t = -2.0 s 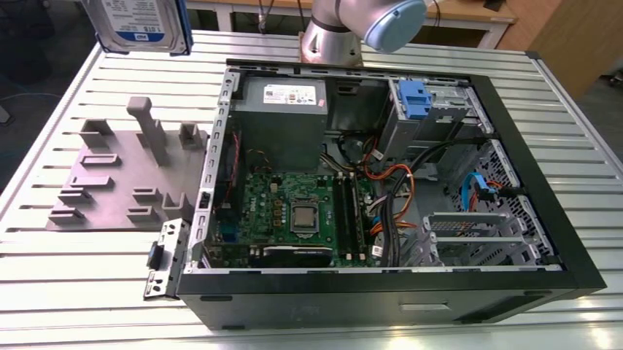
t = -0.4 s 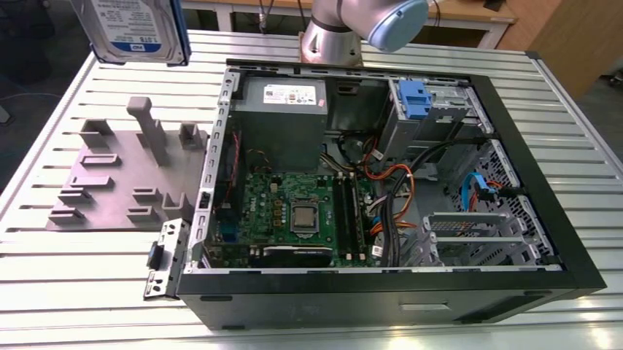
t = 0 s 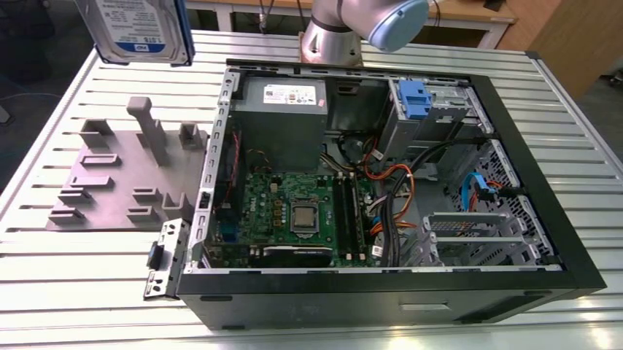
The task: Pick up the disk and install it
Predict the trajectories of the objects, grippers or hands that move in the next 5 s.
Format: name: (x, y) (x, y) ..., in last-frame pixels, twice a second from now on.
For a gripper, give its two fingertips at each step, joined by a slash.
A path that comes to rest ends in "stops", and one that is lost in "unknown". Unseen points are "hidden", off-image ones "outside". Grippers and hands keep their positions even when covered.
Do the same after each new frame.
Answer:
hard disk in blue caddy: (135, 26) (144, 26) (155, 26) (167, 26) (170, 27) (172, 27) (175, 27) stops

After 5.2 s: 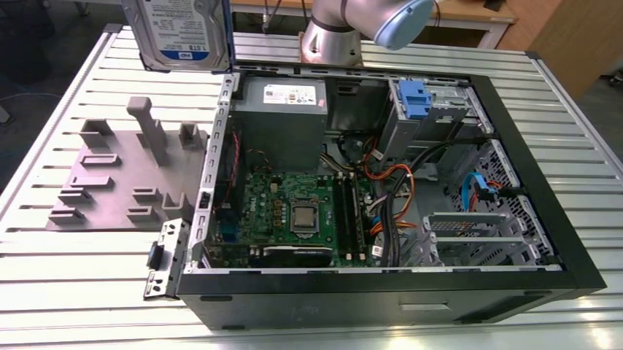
hard disk in blue caddy: (179, 30) (186, 30) (192, 30) (199, 30) (201, 30) (203, 31) (205, 31) (204, 33) (202, 36) stops

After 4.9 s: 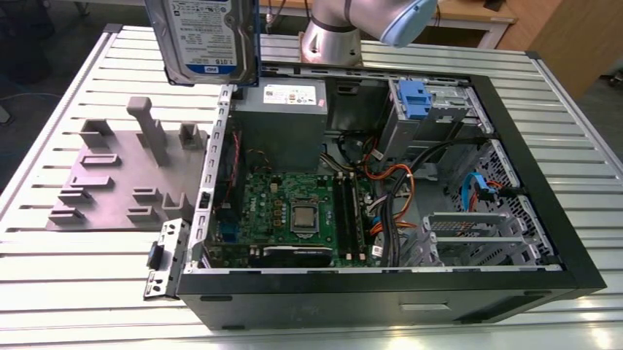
hard disk in blue caddy: (204, 38) (209, 38) (217, 38) (224, 38) (232, 39) (238, 39) (243, 39) (248, 39) (254, 39) (260, 39) (264, 39)
gripper: outside outside outside outside outside outside outside outside/(215, 0) outside/(221, 0) outside/(227, 1) outside/(233, 1)

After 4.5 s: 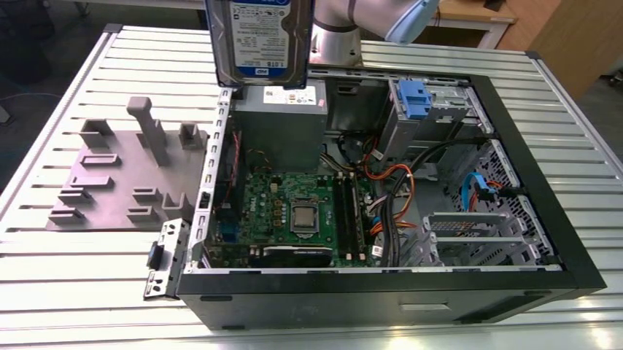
hard disk in blue caddy: (260, 39) (264, 39) (267, 39) (271, 40) (274, 40) (274, 41) (278, 42) (284, 43) (293, 43) (301, 43) (308, 43)
gripper: outside/(227, 1) outside/(233, 1) outside/(236, 1) outside/(240, 2) outside/(241, 4) outside/(240, 7) outside/(244, 8) outside/(252, 8) outside/(261, 9) outside/(269, 9) outside/(278, 10)

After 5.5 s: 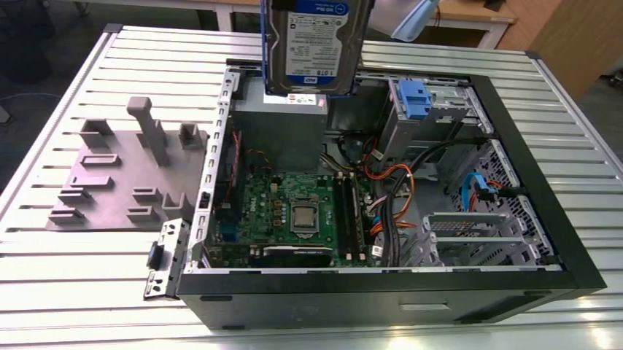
hard disk in blue caddy: (315, 44) (317, 45) (319, 46) (321, 48) (336, 48) (346, 49) (352, 51) (354, 51) (358, 52) (364, 52) (367, 53)
gripper: outside/(285, 11) (285, 0)/(286, 14) (286, 4)/(286, 18) (290, 5)/(291, 19) (304, 5)/(306, 20) (315, 6)/(318, 21) (321, 10)/(323, 25) (322, 12)/(324, 28) (327, 13)/(329, 29) (334, 14)/(337, 29) (336, 15)/(339, 30)

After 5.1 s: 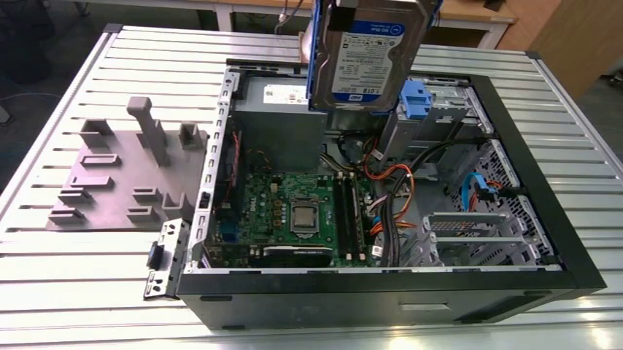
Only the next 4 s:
gripper: (336, 15)/(339, 30) (336, 15)/(339, 30) (337, 16)/(339, 32) (337, 19)/(340, 35) (338, 22)/(340, 38) (338, 23)/(341, 39) (338, 23)/(341, 39) (338, 24)/(341, 41) (339, 29)/(342, 46)

